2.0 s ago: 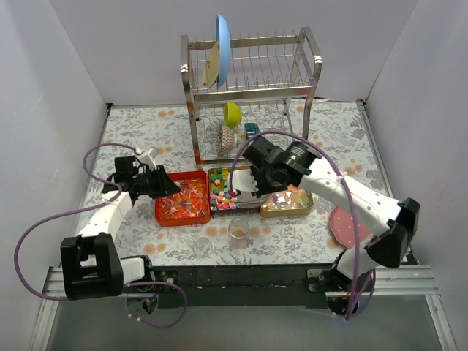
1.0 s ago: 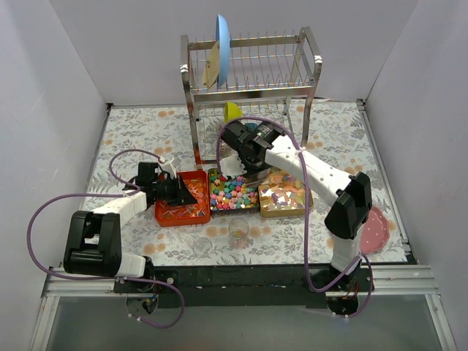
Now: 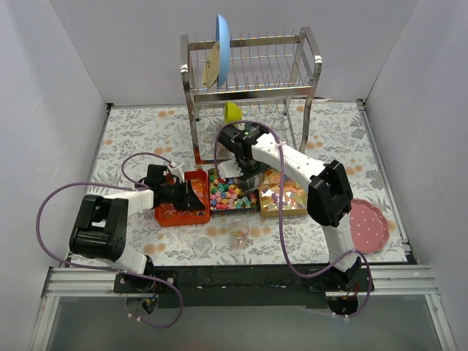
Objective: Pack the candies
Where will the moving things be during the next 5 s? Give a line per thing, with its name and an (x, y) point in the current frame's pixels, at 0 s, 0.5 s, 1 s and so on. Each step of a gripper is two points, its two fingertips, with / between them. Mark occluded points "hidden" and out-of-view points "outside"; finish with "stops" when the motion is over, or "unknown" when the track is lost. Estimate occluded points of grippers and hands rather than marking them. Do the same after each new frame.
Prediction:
metal scoop: (251, 183) (245, 189) (242, 196) (243, 203) (243, 203) (243, 201) (242, 197) (241, 200) (239, 193) (244, 198) (244, 200)
tin of colourful star candies: (234, 191) (233, 192) (232, 195) (232, 201) (231, 202) (231, 202) (232, 202) (232, 202) (233, 202) stops
robot's left gripper: (204, 207)/(205, 207) (205, 209)/(206, 209) (206, 209)/(207, 209) (207, 207)/(208, 207) (206, 205)/(207, 205) (206, 204)/(207, 204) (206, 206)/(207, 206) (204, 199)/(205, 199) stops
robot's right gripper: (268, 170)/(266, 166) (263, 179)/(261, 175) (257, 188)/(255, 184) (258, 202)/(256, 198) (257, 204)/(257, 200) (256, 202)/(257, 197) (254, 198)/(255, 194) (256, 204)/(257, 199) (255, 192)/(256, 187) (264, 200)/(263, 195) (268, 202)/(267, 193)

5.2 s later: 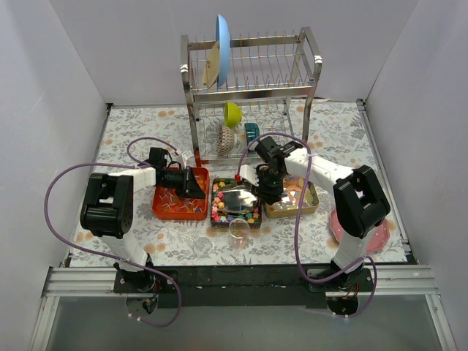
metal scoop: (244, 200) (243, 197) (250, 191) (256, 188) (250, 193) (244, 201) (243, 206) (240, 202) (240, 190) (251, 189) (256, 197)
robot's left gripper: (206, 197)/(207, 197) (206, 197)/(207, 197) (206, 197)/(207, 197) (201, 200)/(202, 200) (200, 207)/(200, 207) (210, 212)/(210, 212) (213, 208)/(213, 208) (211, 205)/(212, 205) (208, 196)/(210, 196) (201, 188)/(206, 187) (194, 184)/(199, 183)
robot's right gripper: (269, 204)/(269, 195) (268, 201)/(268, 197) (277, 188)/(276, 183) (288, 176)/(286, 171) (280, 175)/(277, 170) (271, 185)/(269, 181) (272, 205)/(270, 200) (269, 212)/(268, 207) (264, 195)/(264, 190) (284, 197)/(284, 192) (293, 190)/(291, 185)

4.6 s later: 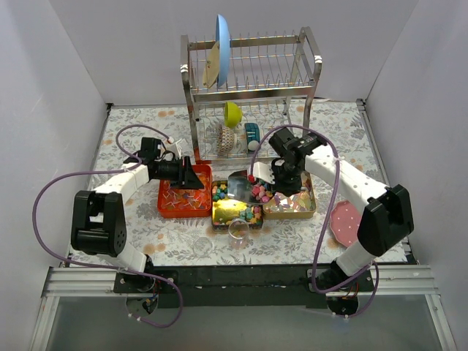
metal scoop: (253, 189) (256, 197) (257, 200) (258, 203) (259, 202) (259, 202) (258, 203) (257, 203) (255, 203) (250, 194) (237, 172)
robot's left gripper: (200, 188)/(204, 187) (194, 184)/(198, 183) (193, 182)/(198, 181) (193, 183)/(198, 182) (193, 183)/(198, 182) (192, 182)/(198, 180) (192, 180)/(198, 179) (193, 180)/(199, 178) (194, 179)/(199, 179) (197, 170)/(201, 170) (205, 175)/(209, 173)
robot's right gripper: (287, 195)/(286, 190) (293, 191)/(291, 185) (294, 193)/(292, 188) (297, 190)/(294, 184) (297, 187)/(294, 182) (297, 183)/(294, 178) (296, 183)/(292, 178) (295, 179)/(291, 174) (293, 182)/(290, 177) (289, 177)/(286, 172) (272, 172)/(272, 166)

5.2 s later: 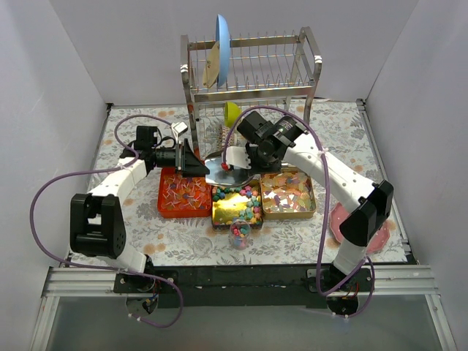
metal scoop: (233, 170) (229, 175) (230, 174) (231, 175) (230, 175) (229, 175) (233, 177) (245, 182) (250, 185) (255, 188) (248, 185)
robot's left gripper: (208, 174)/(210, 171) (210, 174)/(210, 173) (210, 174)/(210, 174) (210, 176)/(210, 175) (211, 176)/(211, 176) (211, 176)/(211, 176) (206, 175)/(207, 173) (191, 179)/(196, 175) (186, 187)/(192, 183) (189, 196)/(194, 192) (200, 202)/(203, 200)
robot's right gripper: (270, 172)/(269, 166) (264, 180)/(264, 174) (279, 185)/(282, 163) (266, 185)/(268, 162) (257, 185)/(257, 172) (256, 182)/(256, 178) (254, 176)/(255, 171) (276, 191)/(276, 187) (281, 185)/(281, 181) (274, 187)/(275, 183) (269, 184)/(270, 180)

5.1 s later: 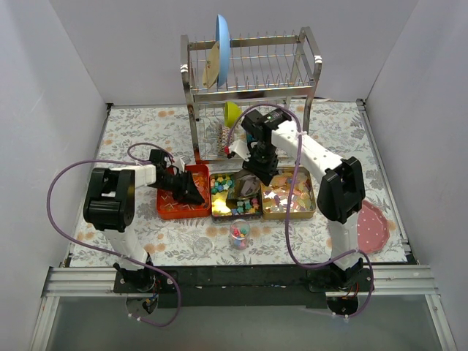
metal scoop: (246, 185) (234, 188) (232, 188) (232, 189) (234, 187) (239, 178) (248, 179) (260, 192) (267, 202) (265, 208) (262, 209)
robot's left gripper: (201, 203)/(204, 201) (203, 206)/(205, 205) (203, 206)/(205, 205) (202, 203)/(204, 202) (202, 187)/(205, 186) (195, 187)/(199, 186) (192, 184)/(197, 183) (191, 186)/(196, 185) (190, 184)/(195, 183) (186, 188)/(193, 187) (186, 189)/(193, 187)
robot's right gripper: (266, 185)/(268, 181) (257, 190)/(258, 186) (255, 196)/(256, 192) (255, 199)/(256, 194) (255, 199)/(256, 196) (261, 194)/(262, 190) (271, 192)/(272, 187) (290, 198)/(290, 193) (299, 200)/(298, 194) (297, 206)/(295, 200) (293, 199)/(291, 194)

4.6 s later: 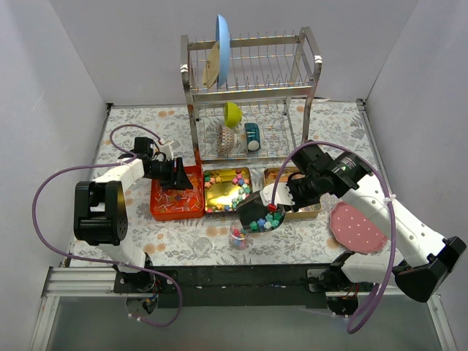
metal scoop: (265, 210) (261, 208) (266, 191) (278, 163) (285, 156) (291, 157) (286, 160) (270, 164) (246, 169) (234, 174) (232, 174)
red tray of lollipops: (177, 193) (177, 193) (181, 194) (188, 194) (198, 194) (212, 194) (216, 195) stops
tin of colourful star candies: (228, 192) (228, 192) (232, 192) (239, 192) (249, 190) (263, 188) (268, 188) stops
gold tin of pastel candies: (292, 194) (292, 194) (293, 194) (293, 194) (301, 193) (313, 187) (317, 185) stops
robot's left gripper: (186, 188)/(193, 187) (186, 188)/(193, 187) (191, 190)/(193, 190) (212, 199)/(213, 200) (222, 204)/(224, 205) (239, 206)/(241, 207) (239, 200)/(244, 204) (209, 181)/(212, 181) (210, 180)/(210, 180) (210, 179)/(213, 177) (209, 179)/(212, 176)
robot's right gripper: (296, 203)/(294, 197) (293, 199)/(290, 194) (289, 190)/(287, 184) (309, 170)/(312, 164) (316, 174)/(320, 169) (319, 177)/(323, 172) (317, 178)/(320, 173) (293, 174)/(294, 169) (271, 168)/(271, 163) (261, 173)/(261, 168) (259, 172)/(259, 167)

